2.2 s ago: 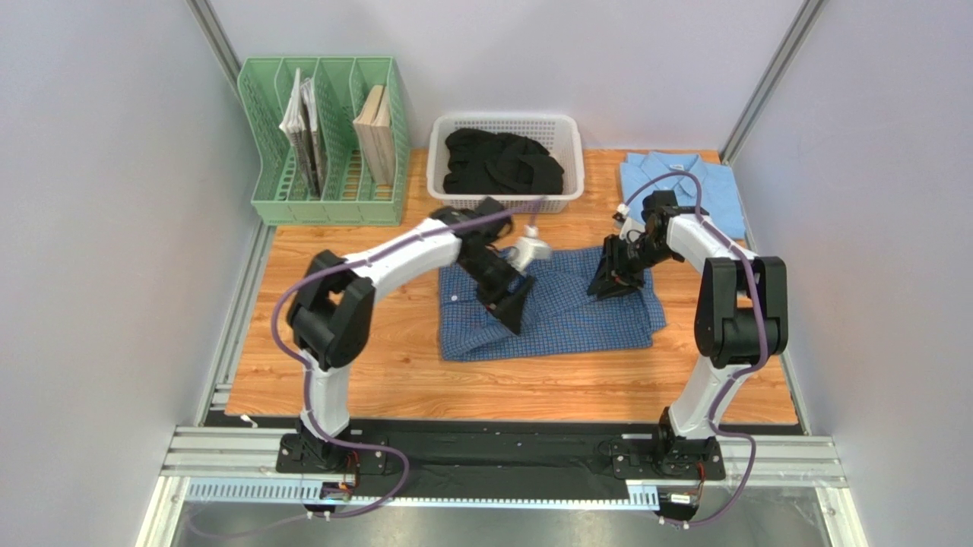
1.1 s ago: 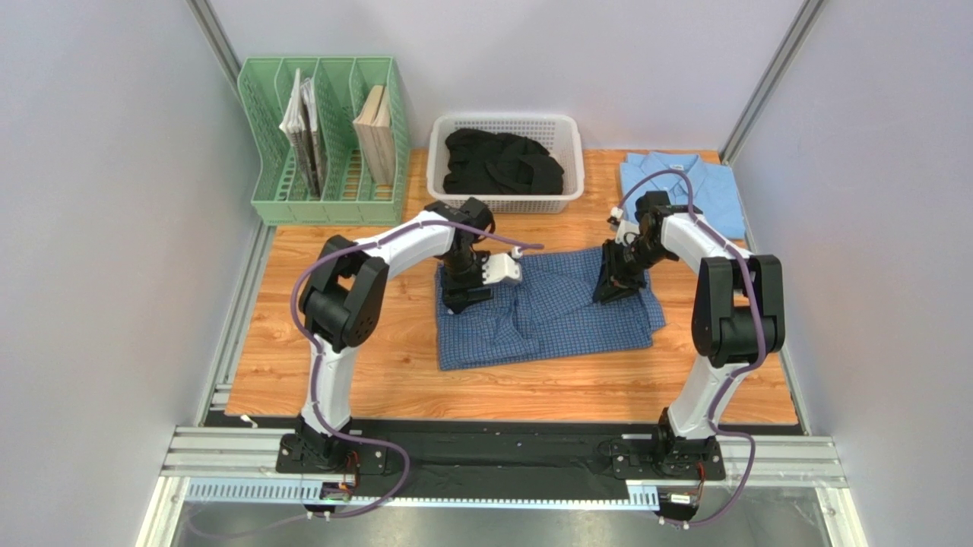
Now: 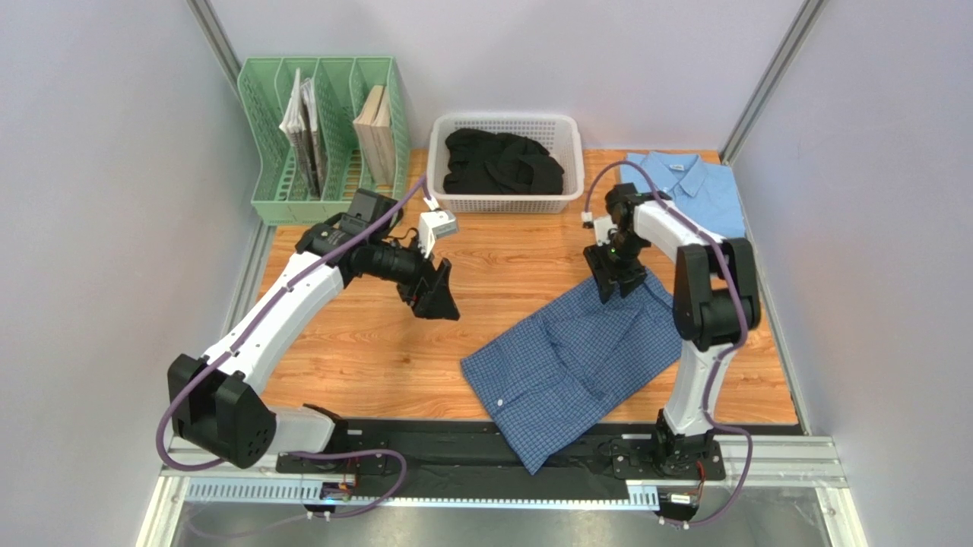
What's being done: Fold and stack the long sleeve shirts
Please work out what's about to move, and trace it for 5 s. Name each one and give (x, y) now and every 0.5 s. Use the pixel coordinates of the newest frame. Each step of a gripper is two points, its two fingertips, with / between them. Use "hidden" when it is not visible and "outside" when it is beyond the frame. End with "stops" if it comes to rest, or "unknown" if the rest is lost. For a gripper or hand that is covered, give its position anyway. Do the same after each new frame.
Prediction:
dark blue checked shirt: (578, 362) (531, 347) (521, 338) (521, 337) (521, 337) (521, 337) (521, 337) (520, 335) (515, 331) (512, 325) (511, 315)
robot's left gripper: (445, 292)/(459, 315) (410, 276)/(430, 293) (415, 289)/(433, 298) (457, 336)/(472, 341) (471, 346)/(484, 350) (469, 339)/(487, 345) (471, 345)/(488, 352) (472, 337)/(472, 337) (468, 348)/(474, 351) (466, 341)/(466, 341) (462, 339)/(463, 339)
robot's right gripper: (602, 302)/(620, 296) (526, 282)/(536, 267) (537, 257)/(555, 237) (566, 331)/(587, 334) (552, 347)/(567, 347) (558, 343)/(559, 343) (556, 342)/(556, 342) (542, 331)/(543, 331) (560, 332)/(580, 328) (565, 337)/(565, 337) (560, 338)/(560, 338)

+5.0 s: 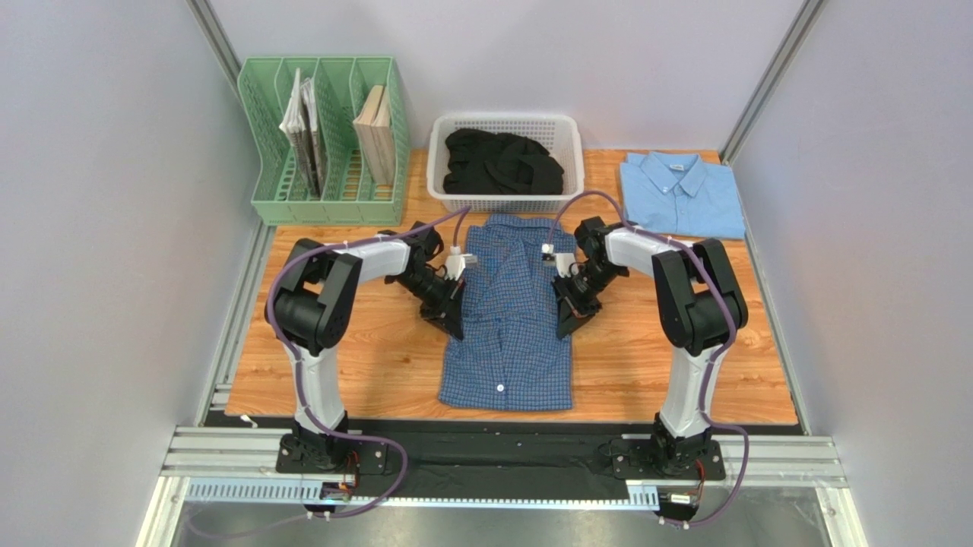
robot's left gripper: (462, 338)/(463, 338) (442, 299)/(462, 315) (460, 316)/(466, 336) (453, 325)/(461, 331) (467, 336)/(472, 337) (443, 289)/(449, 286) (423, 277)/(434, 273) (404, 267)/(415, 259) (379, 255)/(388, 242) stops
robot's right gripper: (560, 336)/(560, 336) (555, 312)/(578, 303) (543, 394)/(545, 375) (547, 405)/(549, 391) (530, 389)/(535, 381) (510, 380)/(520, 377) (467, 402)/(480, 387) (453, 394)/(468, 383) (423, 387)/(437, 380) (420, 386)/(435, 381) (430, 339)/(446, 338)

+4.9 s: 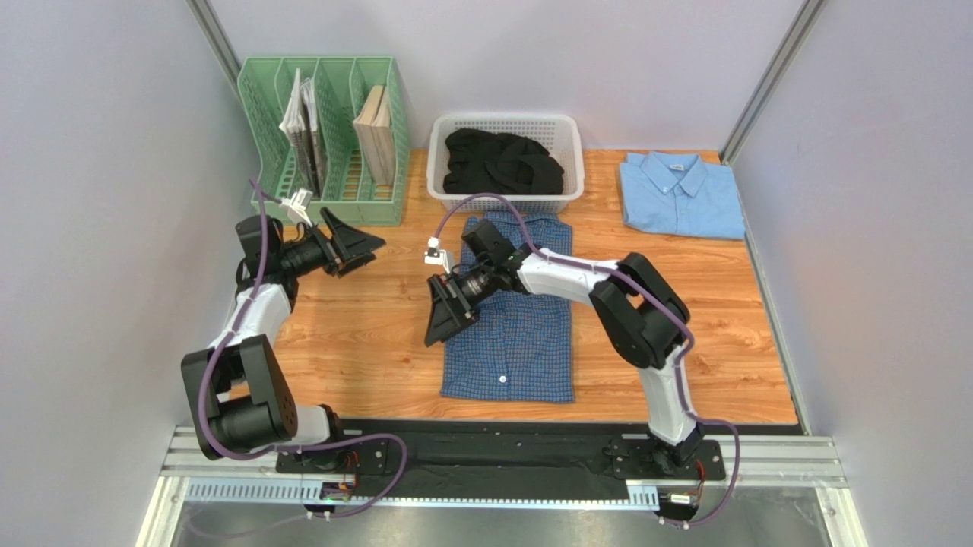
robot's left gripper: (373, 255)/(383, 241) (373, 259)/(384, 247) (370, 260)/(384, 252) (369, 260)/(384, 252) (369, 260)/(384, 252) (378, 259)/(395, 257) (450, 304)/(454, 305) (475, 307)/(475, 307) (474, 314)/(474, 314) (473, 314)/(473, 314) (456, 281)/(463, 287)
robot's right gripper: (426, 345)/(440, 341) (439, 332)/(451, 333) (499, 335)/(506, 334) (497, 333)/(509, 332) (495, 326)/(502, 325) (506, 321)/(506, 321) (517, 330)/(517, 330) (508, 321)/(508, 321) (504, 316)/(515, 317) (531, 328)/(543, 336) (528, 310)/(532, 312)

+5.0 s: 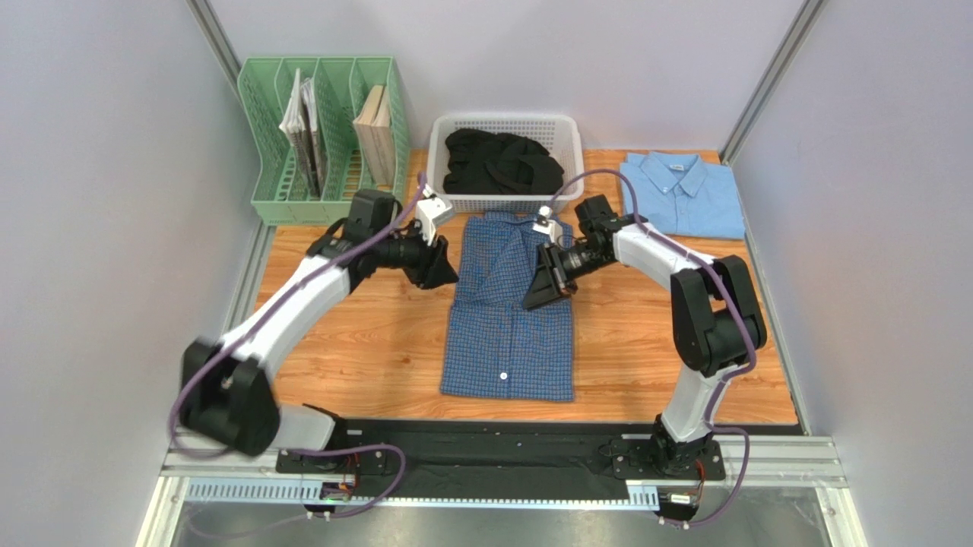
dark blue checked shirt: (511, 308) (511, 308) (511, 308) (508, 317) (499, 334) (502, 326) (504, 324) (505, 333) (506, 354) stops
robot's left gripper: (452, 271)/(460, 281) (484, 368)/(479, 392) (505, 381)/(501, 395) (498, 391)/(498, 391) (487, 383)/(487, 383) (503, 318)/(502, 320) (479, 258)/(478, 292) (469, 338)/(470, 358) (469, 372)/(470, 396) (495, 319)/(489, 351) (498, 338)/(495, 350)
robot's right gripper: (522, 308)/(525, 309) (499, 330)/(502, 331) (499, 331)/(502, 332) (492, 352)/(495, 352) (498, 300)/(503, 300) (506, 284)/(511, 286) (512, 270)/(519, 271) (505, 312)/(510, 312) (516, 323)/(523, 321) (508, 293)/(511, 294) (509, 302)/(512, 302)

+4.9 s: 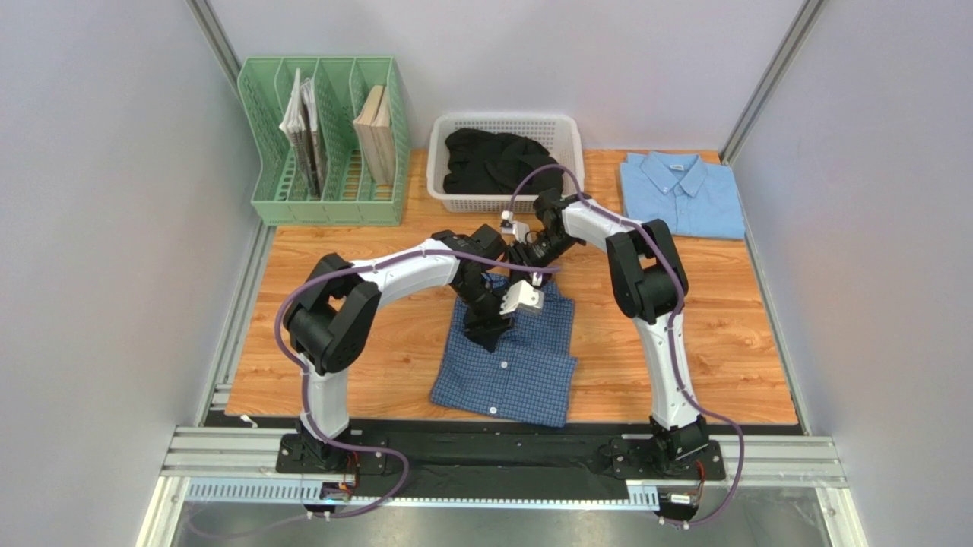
dark blue checked shirt: (506, 356) (507, 351) (508, 339) (508, 336) (506, 356) (506, 353) (501, 337) (497, 337) (497, 337) (497, 339) (514, 338)
robot's left gripper: (499, 334)/(495, 352) (494, 346)/(494, 346) (497, 301)/(497, 301) (500, 295)/(500, 295) (489, 325)/(489, 325) (490, 315)/(490, 315) (494, 282)/(494, 282) (482, 267)/(488, 282) (462, 255)/(470, 275) (455, 272)/(463, 283) (467, 274)/(467, 274)
robot's right gripper: (508, 302)/(512, 302) (509, 302)/(512, 302) (509, 302)/(512, 302) (508, 301)/(513, 301) (509, 284)/(514, 284) (504, 304)/(506, 304) (506, 309)/(508, 309) (515, 290)/(524, 287) (545, 279)/(565, 272) (555, 298)/(557, 298) (575, 304)/(575, 304)

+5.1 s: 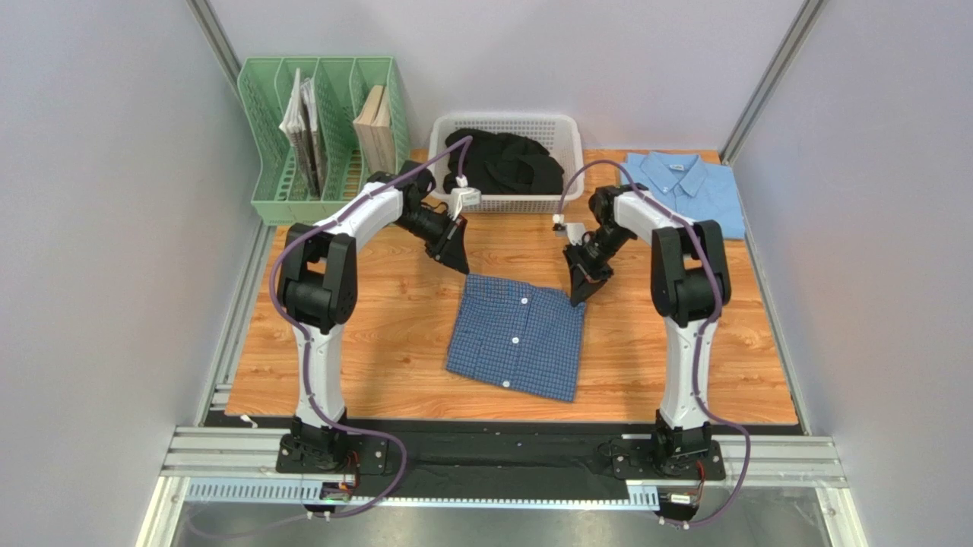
dark blue checked shirt: (517, 337) (525, 325) (526, 327) (526, 327) (524, 326) (508, 321) stops
robot's left gripper: (468, 272)/(469, 272) (457, 280)/(472, 288) (477, 279)/(477, 279) (450, 273)/(458, 272) (456, 308)/(466, 306) (455, 311)/(458, 309) stops
robot's right gripper: (574, 304)/(574, 304) (566, 282)/(566, 282) (567, 279)/(567, 279) (580, 284)/(592, 286) (582, 323)/(589, 328) (545, 319)/(551, 323) (573, 325)/(575, 328) (563, 324)/(566, 326) stops

